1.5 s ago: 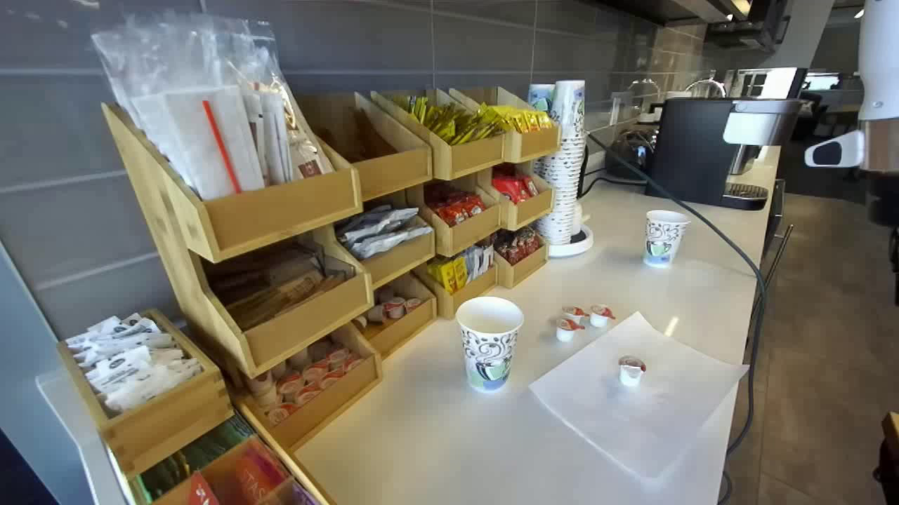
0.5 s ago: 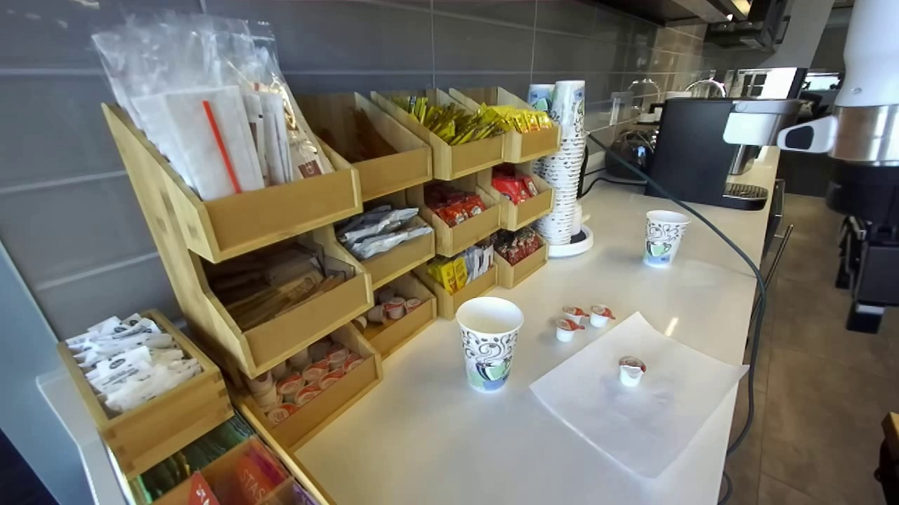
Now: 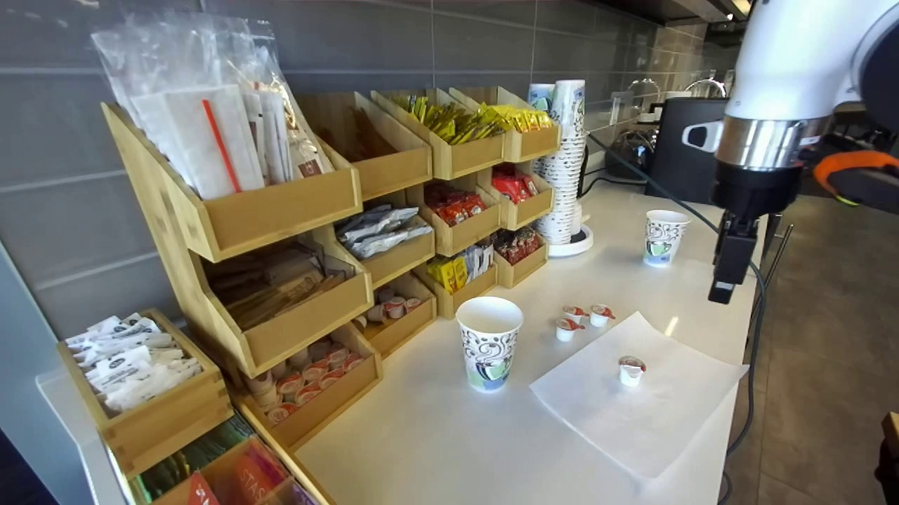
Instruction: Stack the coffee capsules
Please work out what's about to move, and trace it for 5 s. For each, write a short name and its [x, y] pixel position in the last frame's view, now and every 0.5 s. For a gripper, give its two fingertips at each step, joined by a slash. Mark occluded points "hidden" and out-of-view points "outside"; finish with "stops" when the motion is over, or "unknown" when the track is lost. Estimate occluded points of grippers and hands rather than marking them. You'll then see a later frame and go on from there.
white capsule with red lid: [600, 316] [600, 316] [600, 316] [600, 316] [600, 316] [600, 316] [599, 313] [598, 310] [597, 307] [598, 300] [591, 282]
gripper: [722, 266]/[718, 299] [691, 272]/[685, 304] [664, 279]/[654, 309] [639, 285]/[627, 313] [618, 293]/[609, 314] [607, 298]/[599, 317] [603, 302]/[595, 320] [598, 304]/[594, 313] [594, 301]/[593, 303] [594, 294]/[594, 295] [588, 274]/[587, 274]

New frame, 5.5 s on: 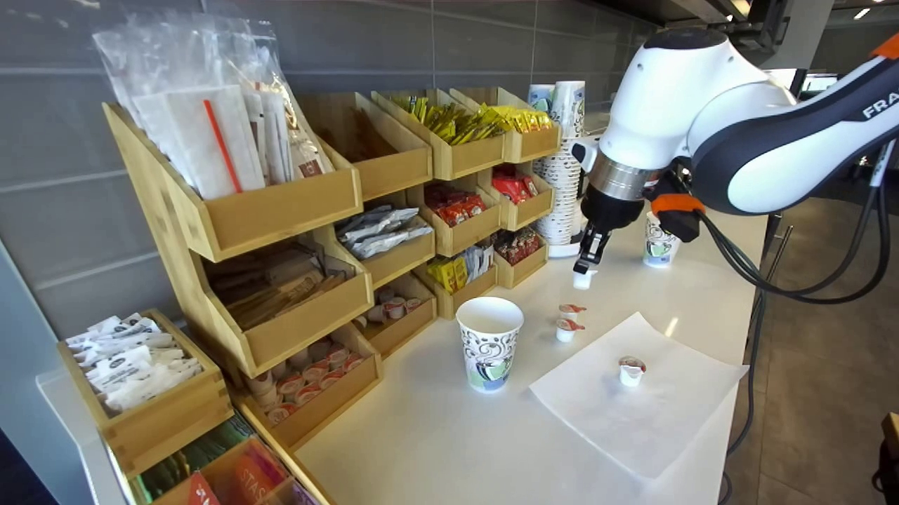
white capsule with red lid: [583, 278] [580, 287] [582, 296] [579, 296] [575, 299] stops
gripper: [579, 269]/[578, 269] [576, 278]/[576, 279] [577, 288]/[576, 289] [575, 287]/[575, 288] [571, 291]/[570, 291] [567, 292]/[567, 292] [565, 293]/[565, 293] [563, 291]/[562, 296] [566, 280]/[558, 307] [570, 261]/[557, 304] [595, 235]/[583, 272]

